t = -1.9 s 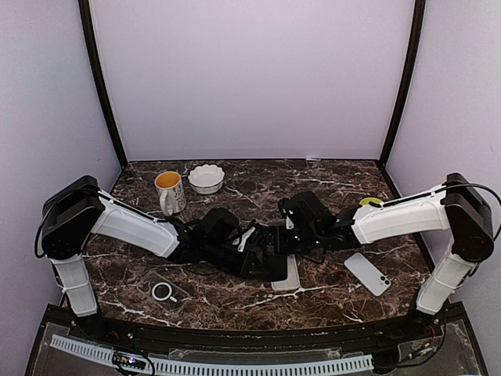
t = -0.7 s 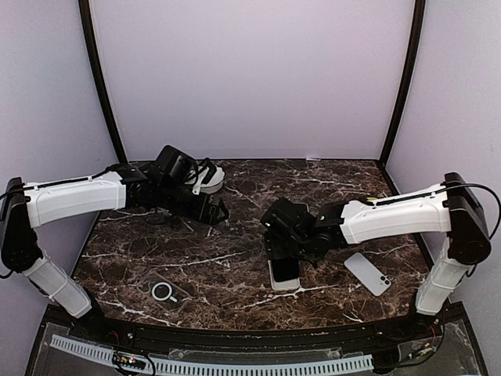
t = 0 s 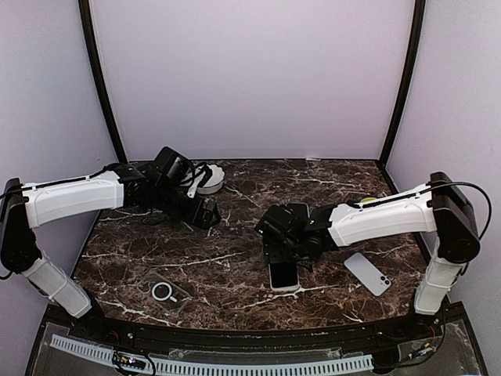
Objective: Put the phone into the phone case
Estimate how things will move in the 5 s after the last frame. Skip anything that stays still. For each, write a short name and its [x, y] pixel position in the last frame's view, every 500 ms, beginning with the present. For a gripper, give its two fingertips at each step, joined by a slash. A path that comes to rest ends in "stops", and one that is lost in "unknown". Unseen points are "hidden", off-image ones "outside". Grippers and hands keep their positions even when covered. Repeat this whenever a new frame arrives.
black-screen phone: [283, 269] [281, 271] [282, 272] [272, 276] [269, 279] [272, 280] [275, 280] [279, 280] [283, 280] [286, 280] [287, 280]
white phone case: [283, 272] [282, 273] [282, 274] [272, 277] [269, 280] [272, 280] [275, 280] [279, 280] [283, 280] [286, 280] [287, 280]
robot's right gripper: [268, 251]/[292, 249] [267, 252]/[291, 250] [266, 255]/[290, 252] [254, 263]/[277, 258] [251, 266]/[274, 261] [255, 265]/[279, 261] [259, 263]/[284, 258] [264, 262]/[289, 258] [266, 263]/[290, 260] [272, 264]/[301, 257] [269, 264]/[289, 257]

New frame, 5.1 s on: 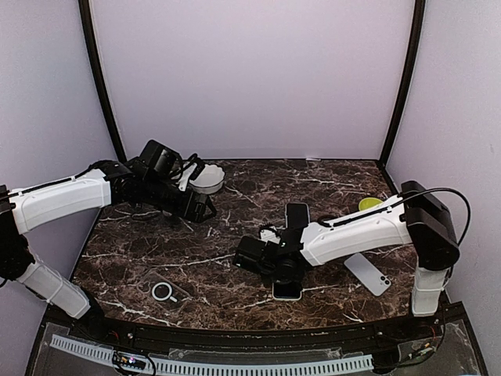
black-screen phone: [287, 280] [287, 280] [287, 280] [289, 280] [289, 280] [290, 280] [268, 254] [235, 219] [214, 202] [207, 199] [209, 215]
white phone case: [287, 280] [287, 280] [287, 280] [289, 280] [289, 280] [290, 280] [268, 255] [234, 219] [214, 202] [207, 199] [209, 215]
robot's left gripper: [191, 205]/[215, 213] [191, 206]/[216, 214] [191, 206]/[216, 214] [191, 205]/[215, 214] [191, 205]/[215, 213] [191, 206]/[215, 214] [193, 206]/[216, 214] [189, 187]/[203, 198] [191, 183]/[199, 189] [194, 186]/[196, 188] [198, 199]/[199, 202]
robot's right gripper: [269, 266]/[287, 260] [274, 274]/[285, 270] [280, 276]/[283, 275] [277, 275]/[285, 272] [277, 265]/[311, 259] [276, 282]/[306, 277] [273, 279]/[299, 273] [212, 213]/[242, 203] [197, 216]/[226, 200] [196, 218]/[224, 200] [219, 193]/[242, 165]

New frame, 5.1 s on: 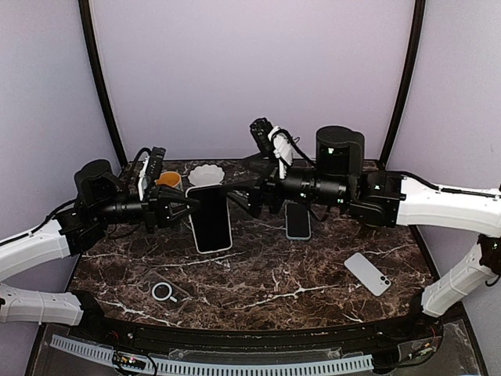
black-screen phone: [210, 219] [211, 232] [214, 237] [214, 237] [212, 236] [211, 236] [211, 232] [214, 220] [214, 222] [213, 221] [221, 219]
white phone case: [210, 219] [211, 232] [214, 237] [214, 237] [212, 236] [211, 236] [211, 232] [214, 220] [214, 222] [213, 221] [221, 219]
robot's left gripper: [199, 201]/[199, 204] [199, 215]/[198, 219] [201, 215]/[201, 217] [201, 213]/[200, 216] [201, 215]/[200, 217] [198, 213]/[197, 215] [203, 208]/[199, 222] [206, 216]/[204, 222] [206, 221]/[205, 224] [205, 220]/[204, 222] [206, 206]/[205, 223]
robot's right gripper: [220, 192]/[239, 166] [209, 218]/[209, 216] [212, 224]/[212, 221] [214, 214]/[216, 204] [215, 212]/[216, 209] [215, 229]/[220, 215] [221, 221]/[221, 219] [222, 209]/[222, 206] [220, 213]/[221, 206] [218, 223]/[219, 216] [225, 219]/[226, 218]

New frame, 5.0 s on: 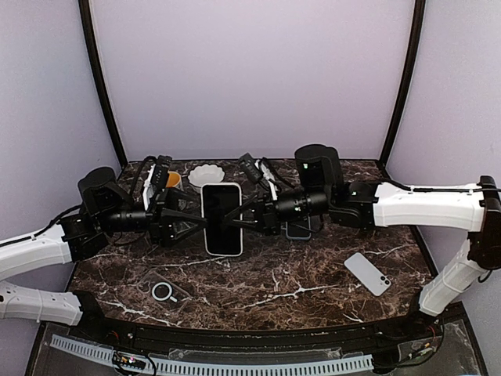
black-screen phone: [222, 219] [244, 217] [266, 215] [269, 220] stops
white phone case: [222, 219] [244, 218] [266, 216] [269, 220] stops
robot's left gripper: [206, 203]/[205, 222] [200, 192]/[211, 208] [200, 194]/[212, 210] [200, 194]/[212, 210] [200, 194]/[212, 210] [196, 191]/[216, 203] [138, 263]/[154, 257] [132, 286]/[139, 282] [138, 287]/[143, 284] [136, 290]/[141, 287] [134, 293]/[141, 290]
robot's right gripper: [227, 218]/[228, 217] [265, 216]/[267, 216] [267, 212]/[272, 213] [272, 218]/[283, 218] [271, 220]/[282, 219] [278, 210]/[304, 203] [287, 242]/[310, 229] [288, 246]/[311, 232] stops

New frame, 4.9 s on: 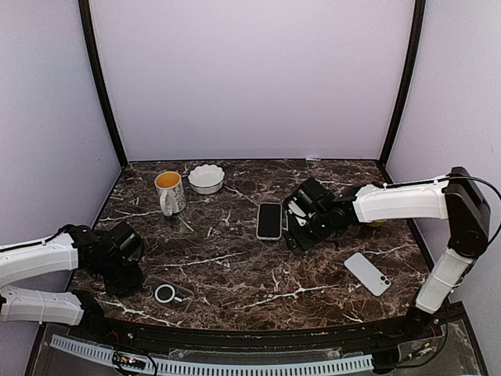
clear case with white ring: [166, 294] [166, 294] [169, 282] [177, 257] [209, 207] [212, 193] [240, 203] [290, 229] [304, 284] stops
robot's left gripper: [134, 293]/[141, 289] [134, 298]/[143, 294] [140, 295]/[141, 295] [164, 238]/[165, 238] [200, 172]/[201, 172] [199, 163]/[200, 163] [192, 175]/[206, 180] [195, 180]/[225, 195] [180, 185]/[209, 198] [183, 187]/[210, 200] [182, 190]/[209, 203]
robot's right gripper: [289, 246]/[311, 232] [289, 246]/[312, 232] [290, 248]/[313, 233] [283, 240]/[305, 226] [250, 193]/[258, 179] [214, 206]/[221, 197] [223, 199]/[224, 199] [302, 238]/[302, 238] [262, 285]/[284, 276] [299, 274]/[320, 268] [308, 272]/[312, 271]

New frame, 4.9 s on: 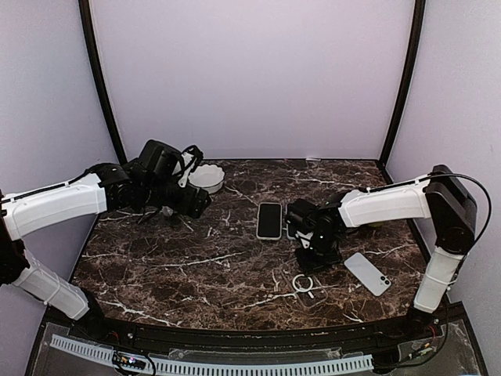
clear case with white ring: [304, 284] [293, 282] [284, 282] stops
pale silver-blue phone: [367, 273] [367, 273] [367, 273] [367, 273] [366, 274] [363, 276] [358, 283] stops
robot's left gripper: [183, 189]/[210, 202] [180, 187]/[207, 200] [178, 186]/[206, 198] [178, 186]/[206, 199] [178, 186]/[206, 199] [178, 185]/[205, 198] [176, 183]/[204, 196] [180, 184]/[207, 198] [177, 179]/[203, 192] stops
robot's right gripper: [306, 274]/[313, 272] [306, 274]/[306, 274] [296, 274]/[296, 274] [311, 250]/[342, 252] [348, 243]/[372, 251] [345, 256]/[358, 259] [312, 287]/[327, 286] [345, 298]/[370, 297] [337, 271]/[365, 288] [346, 270]/[373, 288] [342, 277]/[368, 295]

